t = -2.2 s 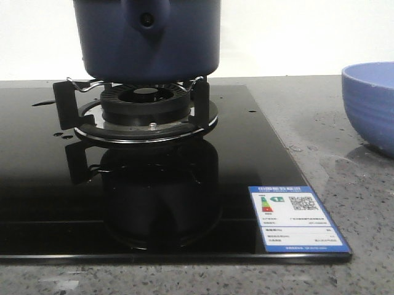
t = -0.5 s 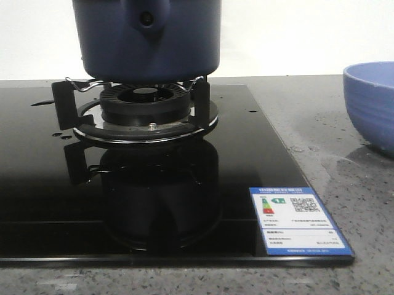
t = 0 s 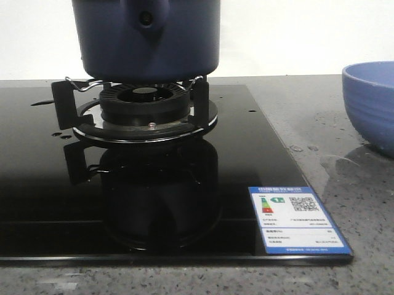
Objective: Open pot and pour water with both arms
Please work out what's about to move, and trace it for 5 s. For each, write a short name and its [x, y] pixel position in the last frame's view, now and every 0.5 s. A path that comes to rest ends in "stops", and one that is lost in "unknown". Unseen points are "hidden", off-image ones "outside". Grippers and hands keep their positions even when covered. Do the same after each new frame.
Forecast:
light blue bowl: [371, 104] [371, 104] [371, 104] [371, 104] [371, 104] [371, 104] [371, 104] [371, 104] [371, 104] [366, 95] hidden

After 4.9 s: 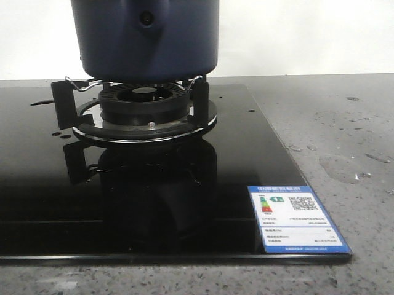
light blue bowl: hidden hidden hidden hidden hidden hidden hidden hidden [377, 82] [378, 98] [378, 109]

